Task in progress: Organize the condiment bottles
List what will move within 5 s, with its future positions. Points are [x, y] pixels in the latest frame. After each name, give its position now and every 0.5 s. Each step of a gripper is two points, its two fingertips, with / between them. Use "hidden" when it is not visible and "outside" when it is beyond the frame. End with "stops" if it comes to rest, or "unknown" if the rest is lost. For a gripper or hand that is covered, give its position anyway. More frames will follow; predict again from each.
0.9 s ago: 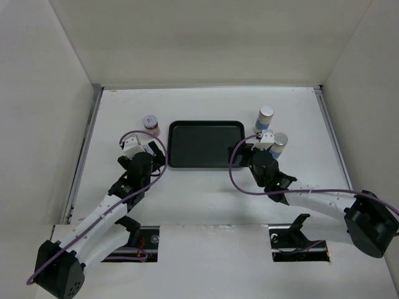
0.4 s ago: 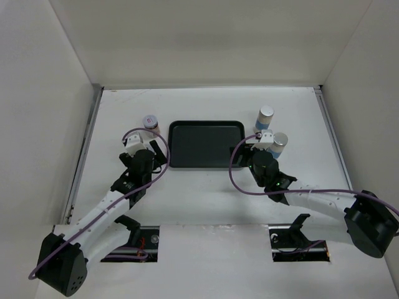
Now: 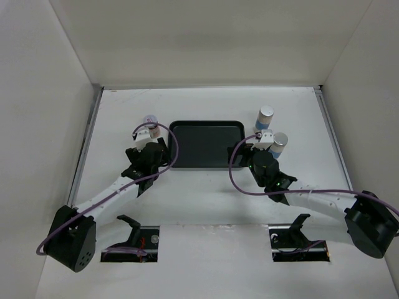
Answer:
orange-label jar with white lid: [151, 125] [151, 125] [151, 125] [151, 125] hidden hidden hidden [183, 147] stops
robot's left gripper: [142, 158]/[163, 152] [140, 155]/[155, 149] [153, 135]/[167, 132] [178, 127]/[191, 126] [168, 122]/[189, 118] [138, 124]/[157, 116] [141, 126]/[153, 121] [170, 131]/[184, 128] [174, 141]/[193, 139] [159, 141]/[180, 135] [150, 158]/[166, 147]
robot's right gripper: [228, 147]/[248, 147] [227, 147]/[247, 147] [227, 148]/[246, 148] [229, 145]/[249, 144] [229, 146]/[248, 145] [229, 146]/[248, 146] [229, 146]/[248, 146] [229, 145]/[248, 145] [238, 142]/[249, 142] [271, 124]/[293, 132] [272, 137]/[289, 142]

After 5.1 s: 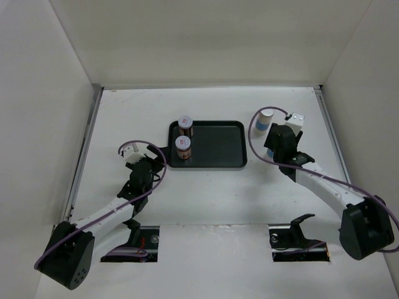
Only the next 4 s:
white bottle with blue label: [277, 146] [229, 124] [212, 125] stops
white bottle with blue label: [264, 120] [264, 120] [264, 120] [264, 120] [263, 121] [257, 125] [230, 134] [230, 141] [230, 141]
robot's left gripper: [151, 158]/[167, 147] [149, 157]/[165, 146] [149, 158]/[164, 147] [149, 159]/[165, 148] [149, 160]/[164, 149] [149, 160]/[164, 149] [147, 158]/[162, 147] [145, 163]/[160, 151] [146, 160]/[162, 147]
robot's right gripper: [272, 137]/[286, 141] [224, 113]/[239, 113] [201, 118]/[218, 116] [245, 91]/[267, 95] [257, 111]/[275, 114] [250, 114]/[265, 116] [224, 134]/[238, 132] [234, 122]/[256, 123] [268, 135]/[285, 145]

